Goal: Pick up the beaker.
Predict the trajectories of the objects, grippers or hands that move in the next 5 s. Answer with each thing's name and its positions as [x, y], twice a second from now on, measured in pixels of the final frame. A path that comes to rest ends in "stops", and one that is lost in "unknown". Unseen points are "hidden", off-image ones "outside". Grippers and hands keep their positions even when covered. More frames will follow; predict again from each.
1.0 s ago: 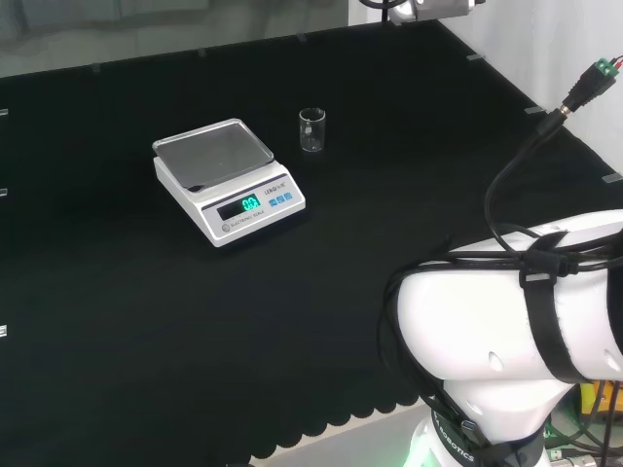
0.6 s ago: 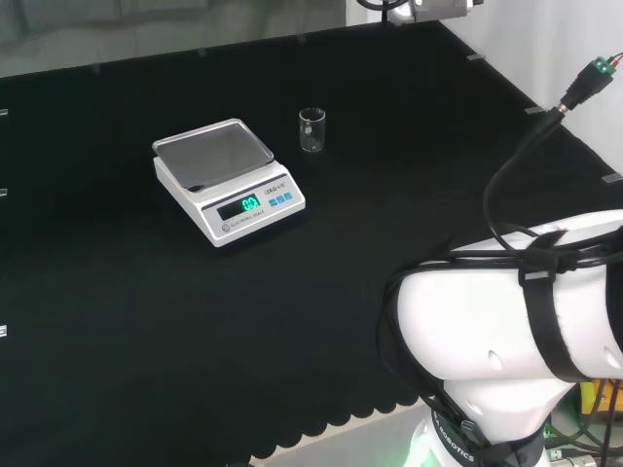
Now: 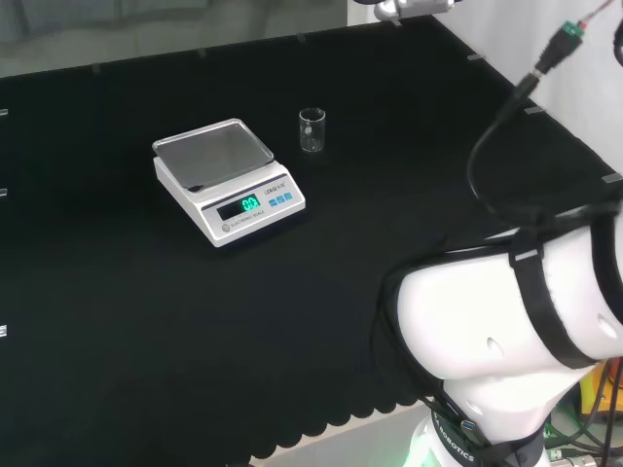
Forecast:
robot's hand: outside outside outside [271, 17] [280, 45] [283, 64] [288, 83] [292, 99] [292, 113] [310, 130] [319, 143]

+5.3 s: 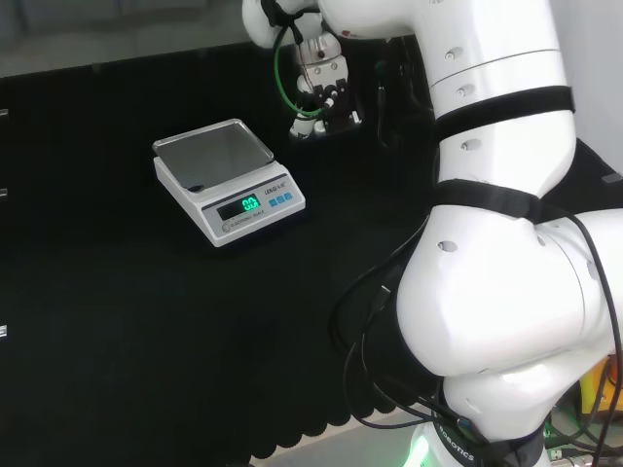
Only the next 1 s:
small clear glass beaker: [311, 128] [305, 113] [298, 98]
robot's hand: [314, 128] [309, 117] [303, 97]

